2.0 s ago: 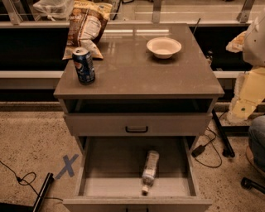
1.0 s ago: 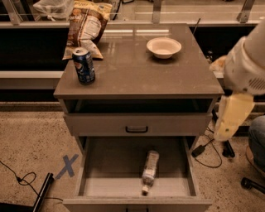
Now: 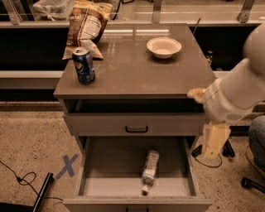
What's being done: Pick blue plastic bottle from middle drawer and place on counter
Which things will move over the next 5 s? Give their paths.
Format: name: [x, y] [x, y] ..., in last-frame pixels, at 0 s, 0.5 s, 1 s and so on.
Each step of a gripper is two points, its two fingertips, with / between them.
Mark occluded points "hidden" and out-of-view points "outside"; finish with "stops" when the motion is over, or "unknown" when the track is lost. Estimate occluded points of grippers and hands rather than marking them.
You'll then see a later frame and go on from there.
robot gripper with yellow fingers: [188, 95]/[209, 158] [187, 112]/[214, 171] [185, 130]/[219, 184] [167, 141]/[206, 186] [157, 148]/[199, 187] [151, 153]/[195, 189] [146, 159]/[191, 191] [132, 158]/[174, 181] [126, 160]/[165, 177] [124, 162]/[162, 177] [129, 165]/[157, 177]

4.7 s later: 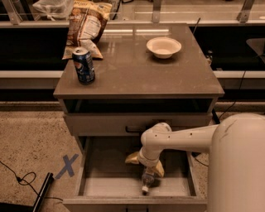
clear plastic bottle: [150, 171] [148, 170] [145, 167] [143, 164] [142, 161] [158, 160] [173, 160] [183, 142] [188, 116] [189, 112] [191, 108]
robot gripper with yellow fingers: [125, 162]/[162, 177] [131, 167]/[155, 176] [134, 167]/[150, 176] [134, 165]/[148, 174] [133, 161]/[146, 171] [149, 160]/[160, 171] [165, 159]/[175, 171] [174, 140]/[185, 156] [178, 113]/[193, 132] [181, 107]/[195, 127] [183, 101]/[198, 122]

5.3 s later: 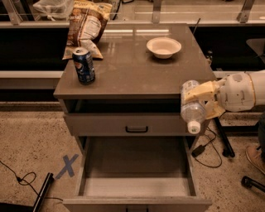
clear plastic bottle: [192, 105] [192, 94] [192, 83] [190, 75] [184, 73] [177, 71] [176, 72] [176, 70] [176, 70] [174, 69] [168, 71]
robot gripper with yellow fingers: [185, 98]/[199, 118] [184, 88]/[199, 108] [183, 78]/[199, 97] [180, 71]/[197, 89] [174, 70]/[191, 86] [167, 68]/[185, 83] [166, 70]/[183, 84] [166, 68]/[184, 82] [166, 68]/[183, 82] [163, 66]/[181, 81] [158, 56]/[185, 84]

